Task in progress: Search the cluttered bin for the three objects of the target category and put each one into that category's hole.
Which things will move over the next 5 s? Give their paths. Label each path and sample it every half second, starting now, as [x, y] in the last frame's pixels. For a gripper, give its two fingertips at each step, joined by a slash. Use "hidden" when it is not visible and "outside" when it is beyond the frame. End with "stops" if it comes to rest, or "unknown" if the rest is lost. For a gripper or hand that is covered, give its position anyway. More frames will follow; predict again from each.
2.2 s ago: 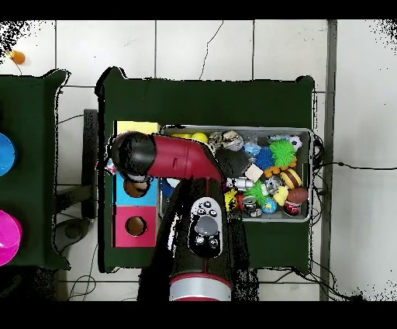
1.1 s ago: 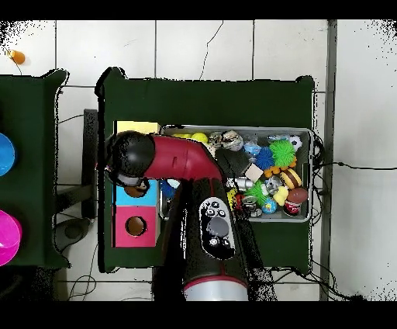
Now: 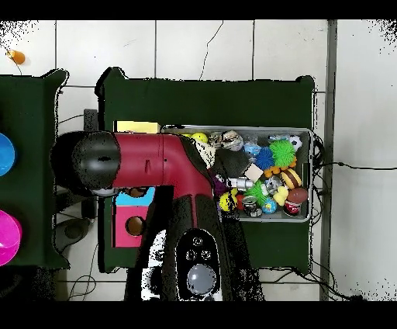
gripper: [124, 166]/[124, 166] [127, 148]/[127, 148] [130, 143]/[130, 143] [135, 140]/[135, 140] [139, 136]/[139, 136] [141, 135]/[141, 135] [140, 136]/[140, 136] [144, 134]/[144, 134] [147, 131]/[147, 131] [148, 131]/[148, 131] [147, 137]/[147, 137]

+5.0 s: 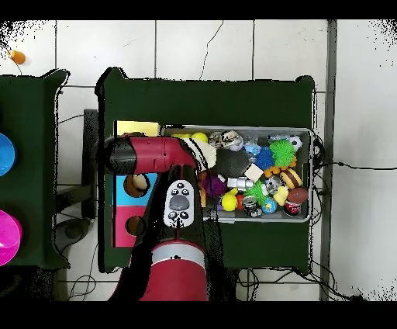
gripper: [147, 138]/[147, 138] [144, 140]/[144, 140] [140, 136]/[140, 136] [134, 134]/[134, 134] [125, 133]/[125, 133] [126, 138]/[126, 138] [131, 145]/[131, 145] [135, 149]/[135, 149] [137, 147]/[137, 147] [138, 141]/[138, 141] [141, 137]/[141, 137]

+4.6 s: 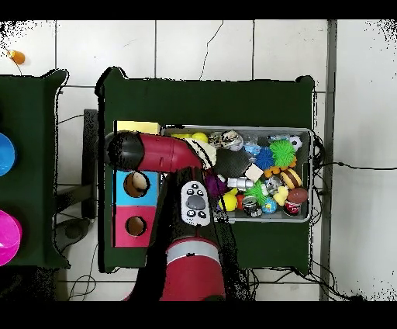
gripper: [139, 141]/[139, 141] [141, 135]/[141, 135] [141, 138]/[141, 138] [139, 152]/[139, 152] [139, 159]/[139, 159] [137, 156]/[137, 156] [132, 157]/[132, 157] [131, 155]/[131, 155] [133, 148]/[133, 148] [133, 142]/[133, 142] [133, 143]/[133, 143]

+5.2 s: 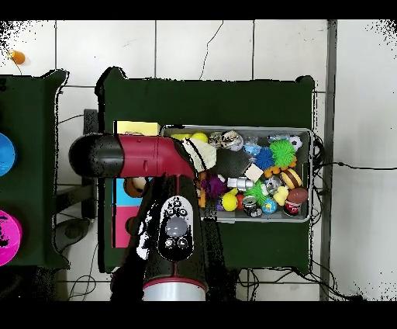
gripper: [134, 144]/[134, 144] [137, 141]/[137, 141] [140, 143]/[140, 143] [143, 143]/[143, 143] [143, 140]/[143, 140] [141, 147]/[141, 147] [128, 155]/[128, 155] [125, 152]/[125, 152] [128, 153]/[128, 153] [132, 153]/[132, 153] [133, 153]/[133, 153]

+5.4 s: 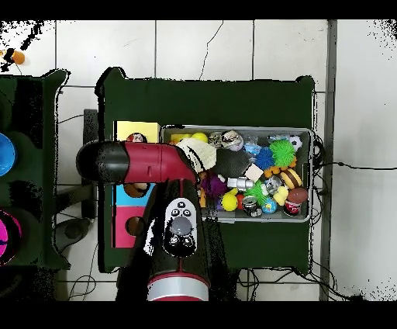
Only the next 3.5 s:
gripper: [134, 152]/[134, 152] [137, 152]/[137, 152] [137, 148]/[137, 148] [143, 145]/[143, 145] [145, 139]/[145, 139] [146, 139]/[146, 139] [142, 139]/[142, 139] [143, 125]/[143, 125]

